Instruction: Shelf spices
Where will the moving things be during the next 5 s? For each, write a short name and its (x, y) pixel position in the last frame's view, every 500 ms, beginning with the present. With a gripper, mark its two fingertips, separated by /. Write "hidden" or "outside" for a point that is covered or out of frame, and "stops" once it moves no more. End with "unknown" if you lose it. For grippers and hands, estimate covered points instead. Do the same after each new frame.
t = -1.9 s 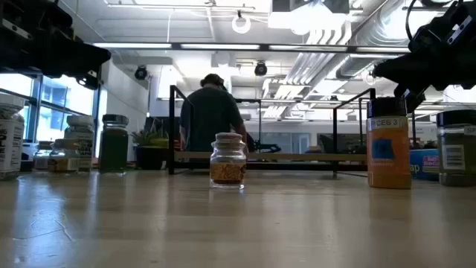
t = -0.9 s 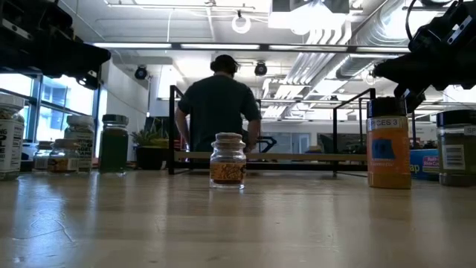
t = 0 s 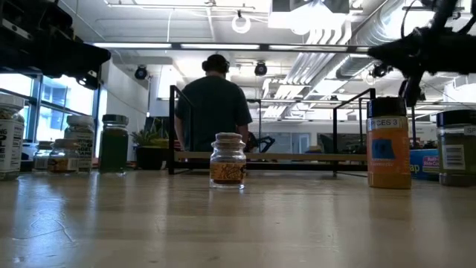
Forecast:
orange spice bottle with blue tape: (388, 143) (388, 143) (388, 143) (388, 143) (388, 143) (388, 143) (388, 143) (388, 143) (383, 136) (320, 68) (307, 105)
robot's left gripper: (110, 55)/(110, 55) (113, 58)/(113, 58) (117, 60)/(117, 59) (120, 61)/(120, 61) stops
robot's right gripper: (365, 53)/(365, 55) outside outside outside outside/(380, 23) (407, 68)/(387, 85) (389, 111)/(377, 119) (392, 132)/(384, 136) (385, 131)/(381, 134) (305, 43)/(316, 52) (302, 104)/(307, 105)

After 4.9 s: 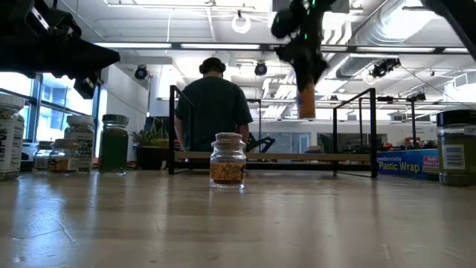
orange spice bottle with blue tape: (306, 98) (312, 134) stops
olive-green spice bottle with black cap: (459, 148) (459, 148) (459, 148) (459, 148) (459, 148) (459, 148) (459, 148) (459, 148) (459, 148) (459, 148) (444, 127)
robot's right gripper: (302, 92)/(308, 94) (309, 129)/(313, 129) (307, 131)/(314, 132) (309, 119)/(315, 120) (305, 75)/(313, 76) outside/(320, 0) (423, 34)/(426, 50) outside (449, 108)/(458, 111) (455, 129)/(461, 132) (452, 132)/(455, 135)

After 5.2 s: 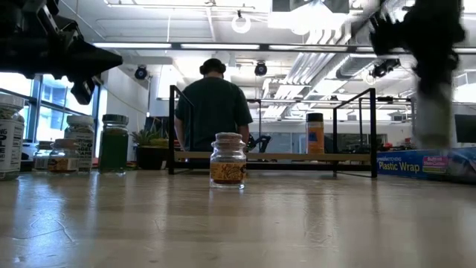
olive-green spice bottle with black cap: (434, 112) (315, 77) (318, 116) (322, 128) (322, 132) stops
robot's right gripper: (425, 93)/(428, 102) (310, 66)/(317, 70) (318, 112)/(322, 112) (316, 118)/(321, 117) (316, 118)/(321, 113) (321, 63)/(329, 65) outside outside outside outside outside

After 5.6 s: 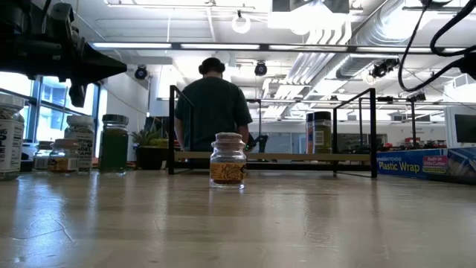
spice bottle with purple label: hidden (454, 71) (326, 108) (329, 128) stops
robot's right gripper: outside (439, 50)/(458, 54) (323, 91)/(327, 94) (324, 107)/(326, 107) (320, 99)/(323, 99) outside/(337, 4) outside outside outside outside outside

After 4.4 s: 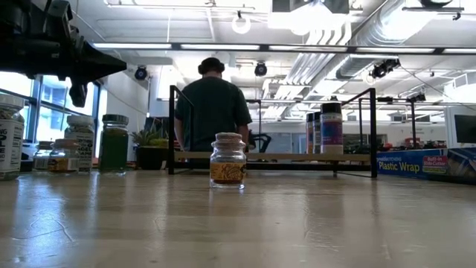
red spice bottle with black cap: hidden hidden hidden hidden hidden (408, 3) (367, 51) (335, 102) (350, 117) (345, 122) (341, 127)
robot's right gripper: outside outside outside outside outside outside (350, 42)/(355, 54) (336, 98)/(335, 100) (354, 113)/(350, 113) (348, 118)/(344, 117) (341, 121)/(338, 119)

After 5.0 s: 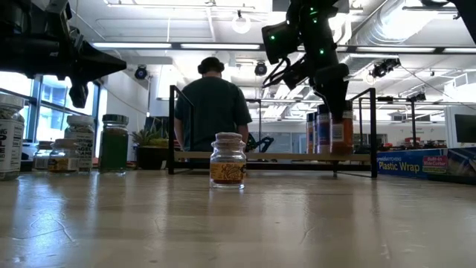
robot's left gripper: (127, 66)/(127, 66) (127, 66)/(127, 66) (127, 66)/(127, 66) (127, 67)/(127, 67) (127, 67)/(127, 67) (127, 57)/(127, 57) (130, 29)/(130, 29) (181, 48)/(181, 47) (208, 118)/(208, 105) (227, 164)/(228, 160) (228, 166)/(232, 164)
robot's right gripper: (341, 121)/(338, 119) (336, 118)/(333, 115) (323, 96)/(322, 94) (346, 81)/(342, 85) (337, 104)/(337, 104) (314, 58)/(314, 59) (316, 16)/(317, 18) (343, 11)/(344, 11) (353, 17)/(353, 17) (357, 18)/(357, 18) (357, 18)/(358, 18)

